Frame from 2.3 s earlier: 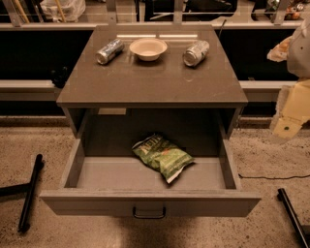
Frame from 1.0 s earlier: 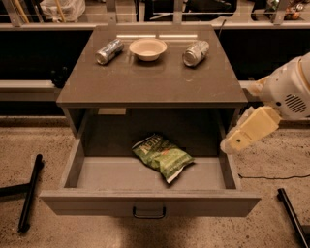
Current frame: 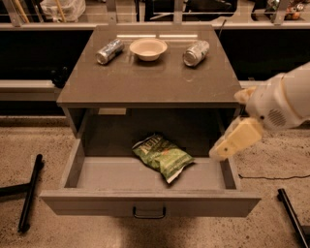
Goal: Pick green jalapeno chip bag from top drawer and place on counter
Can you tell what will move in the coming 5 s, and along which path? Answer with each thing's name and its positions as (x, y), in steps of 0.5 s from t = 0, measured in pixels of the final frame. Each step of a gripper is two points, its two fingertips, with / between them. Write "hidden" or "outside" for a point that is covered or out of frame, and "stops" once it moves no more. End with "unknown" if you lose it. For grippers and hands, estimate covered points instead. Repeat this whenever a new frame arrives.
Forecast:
green jalapeno chip bag: (162, 157) (162, 157) (162, 157) (162, 157) (162, 157) (162, 157) (162, 157) (162, 157) (160, 155) (164, 151) (177, 145)
robot gripper: (213, 156)/(236, 96) (200, 170)/(219, 116) (193, 173)/(212, 123) (188, 170)/(208, 123) (179, 166)/(201, 122) (172, 168)/(194, 127) (165, 171)/(186, 134) (162, 172)/(181, 137) (162, 167)/(174, 147) (171, 157)/(177, 148) (186, 150)/(189, 142)

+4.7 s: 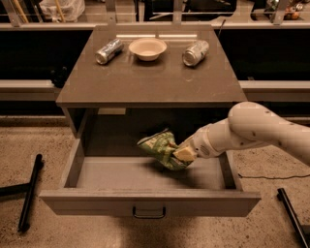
green jalapeno chip bag: (166, 150) (182, 142) (189, 134) (190, 118) (189, 91) (182, 66) (166, 49) (156, 48) (152, 51) (150, 57) (149, 65)
robot gripper: (174, 154)/(177, 148) (192, 149)/(195, 140) (201, 141)/(204, 132) (203, 125)/(206, 116) (202, 98)/(206, 89) (196, 74)/(200, 65) (180, 57)/(185, 47) (169, 54)/(174, 45) (163, 55)/(168, 47) (162, 61)/(171, 48) (165, 71)/(185, 42)

